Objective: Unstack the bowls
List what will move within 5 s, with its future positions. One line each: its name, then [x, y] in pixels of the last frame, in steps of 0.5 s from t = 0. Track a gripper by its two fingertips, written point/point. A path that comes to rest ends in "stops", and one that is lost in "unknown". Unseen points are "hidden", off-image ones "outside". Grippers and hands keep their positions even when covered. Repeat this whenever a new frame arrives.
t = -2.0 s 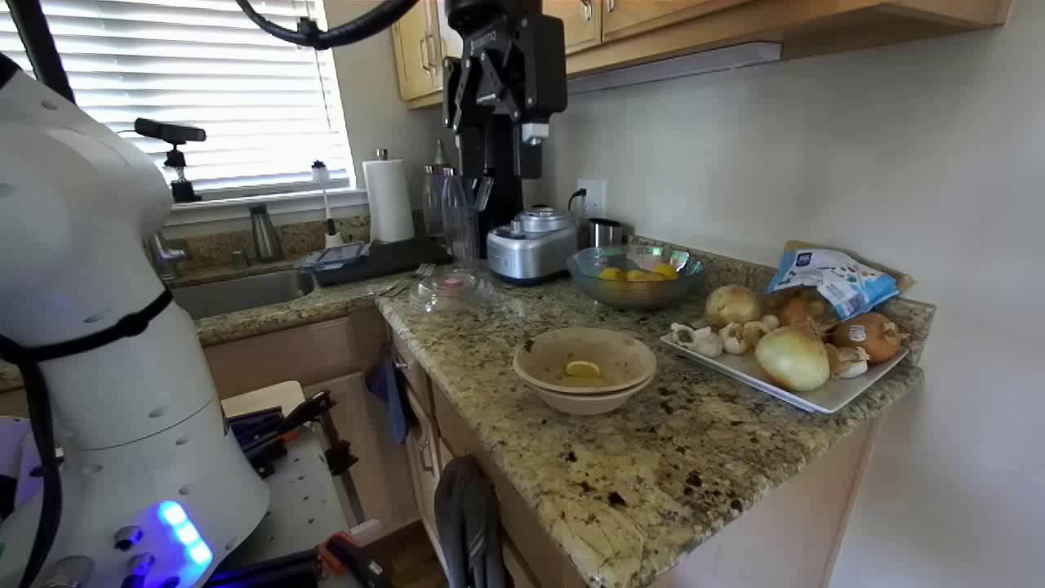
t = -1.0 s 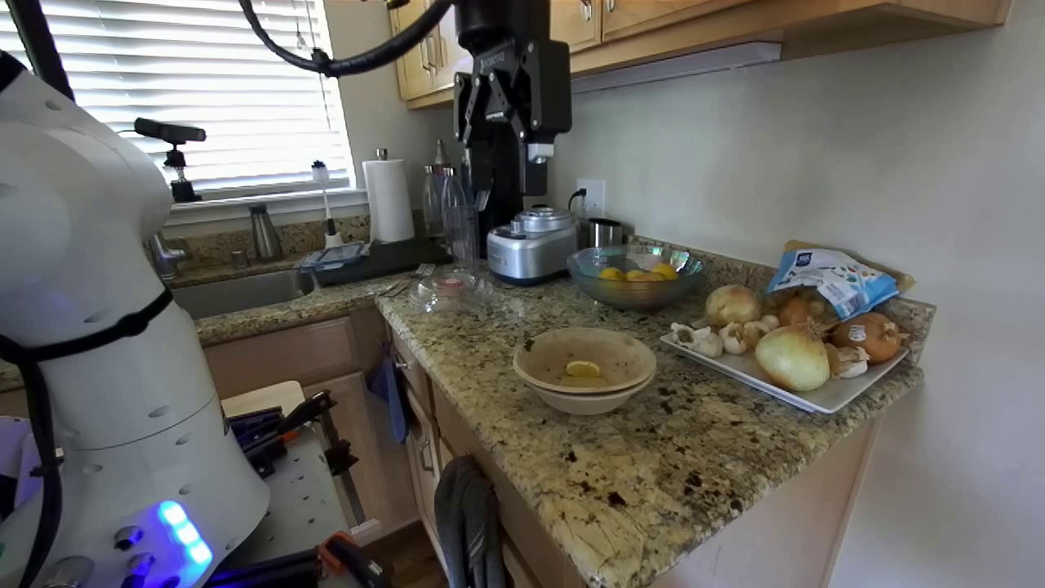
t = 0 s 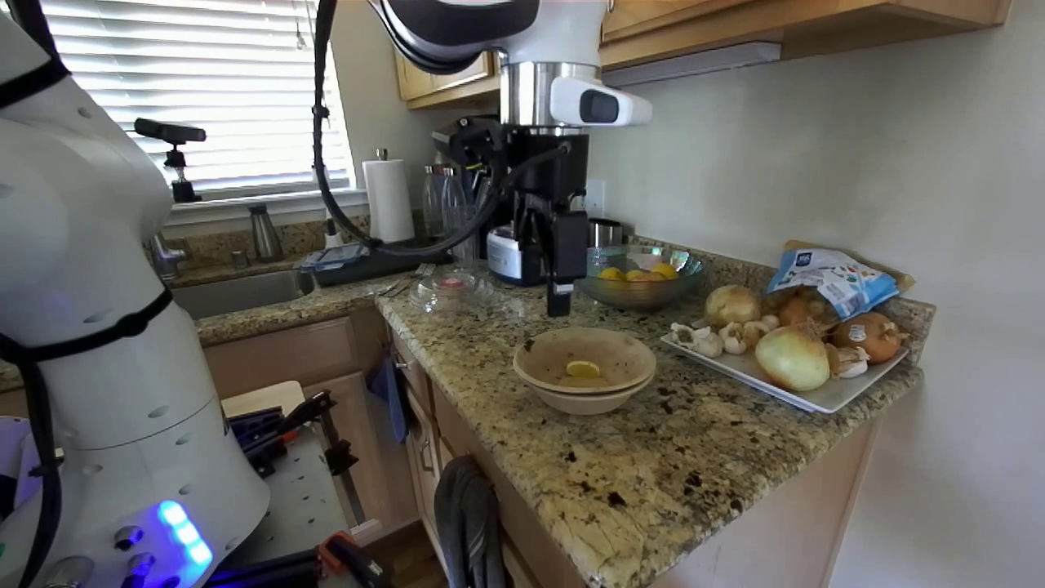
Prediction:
gripper: [560, 313]/[534, 284] [560, 313]/[534, 283] [539, 357]/[532, 315] [540, 363]/[542, 316] [544, 367]/[546, 319] [548, 379]/[551, 332] [565, 397]/[565, 348] [573, 395]/[572, 360] [573, 399]/[572, 363] [574, 389]/[574, 377] [576, 388]/[576, 383]

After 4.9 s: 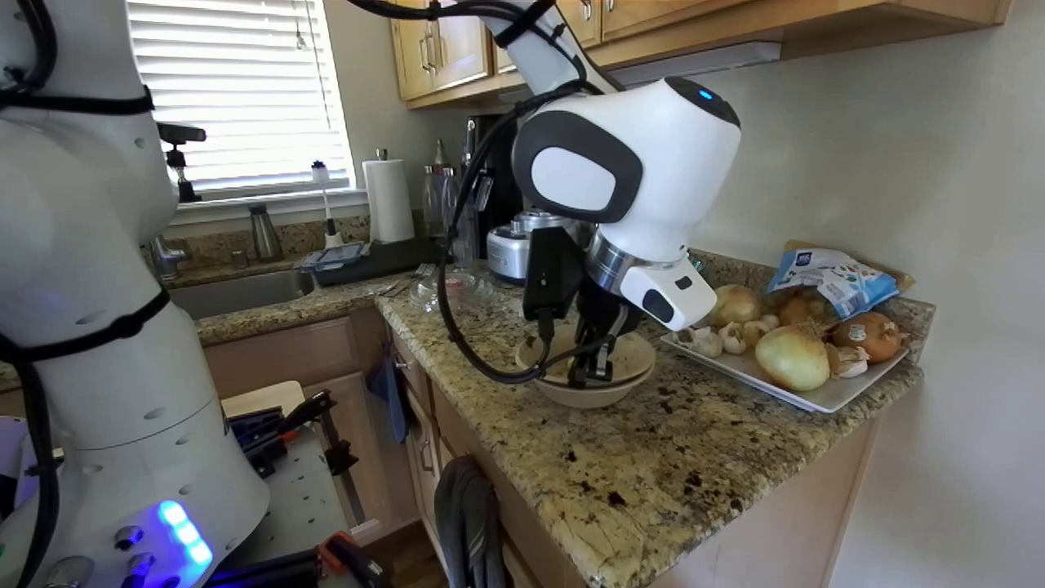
beige speckled bowl: [586, 359] [581, 361] [571, 361] [565, 358] [567, 352] [569, 345] [574, 343] [577, 351] stops
beige bowl: [586, 369] [582, 369] [573, 368] stops
gripper: [576, 388]/[576, 382] [575, 388]/[575, 385] [565, 385]/[565, 383] [558, 375]/[558, 372] [559, 358]/[559, 355] [570, 336]/[569, 334] [577, 338]/[576, 335] [587, 352]/[586, 346] [589, 367]/[582, 333] [594, 371]/[580, 316] [587, 364]/[573, 323]

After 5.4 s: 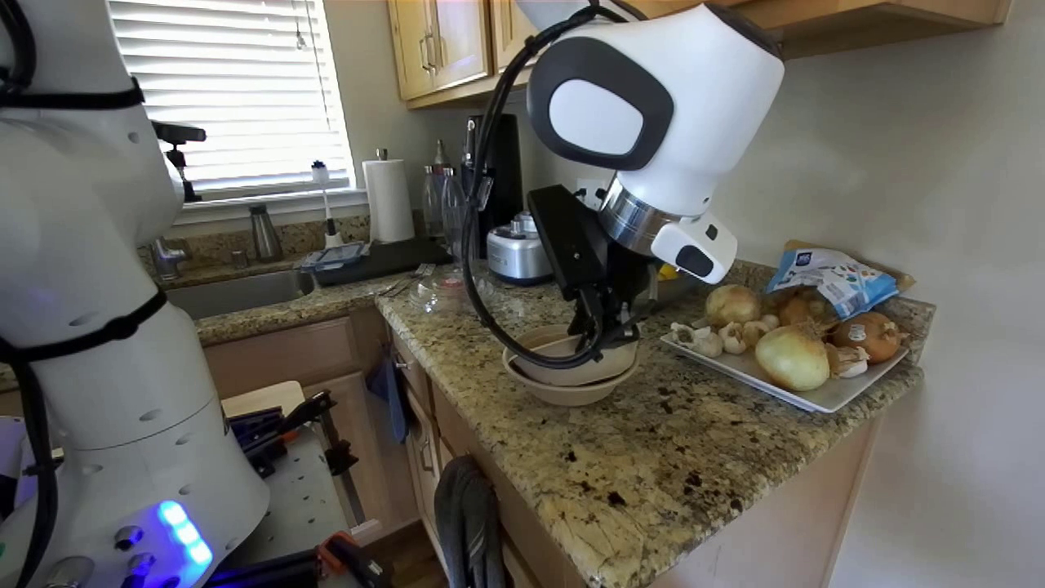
beige speckled bowl: [573, 354] [573, 342] [573, 330] [549, 298] [488, 289] [466, 291] [444, 292] [461, 301] [485, 303] [495, 307] [495, 309]
gripper: [583, 355]/[576, 336] [580, 348]/[579, 344] [579, 336]/[577, 333] [553, 307]/[552, 304] [502, 300]/[502, 298] [452, 301]/[451, 298] [448, 298]/[448, 296] [470, 307]/[469, 305] [498, 312]/[497, 310] [504, 318]/[503, 316] [511, 331]/[504, 310]

